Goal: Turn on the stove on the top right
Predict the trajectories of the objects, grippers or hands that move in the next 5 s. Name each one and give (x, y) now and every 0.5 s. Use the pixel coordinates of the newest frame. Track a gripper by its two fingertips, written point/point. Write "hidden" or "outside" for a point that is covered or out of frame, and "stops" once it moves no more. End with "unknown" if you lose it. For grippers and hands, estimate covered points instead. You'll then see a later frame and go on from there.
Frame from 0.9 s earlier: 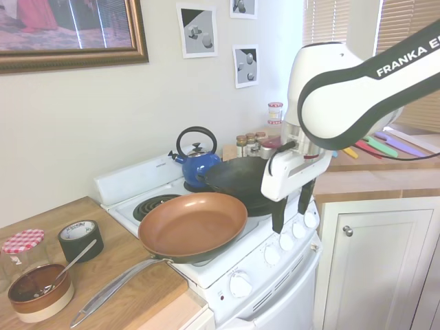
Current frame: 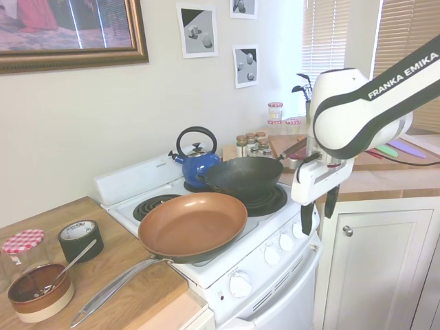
robot gripper: (307, 234)/(327, 217) (306, 239)/(327, 223) (308, 239)/(323, 228) (311, 235)/(319, 230) (312, 231)/(317, 228) (310, 227)/(314, 224) (306, 226)/(311, 224) (304, 227)/(308, 225) (301, 226)/(305, 224) (298, 228)/(302, 226) (296, 234)/(300, 232)

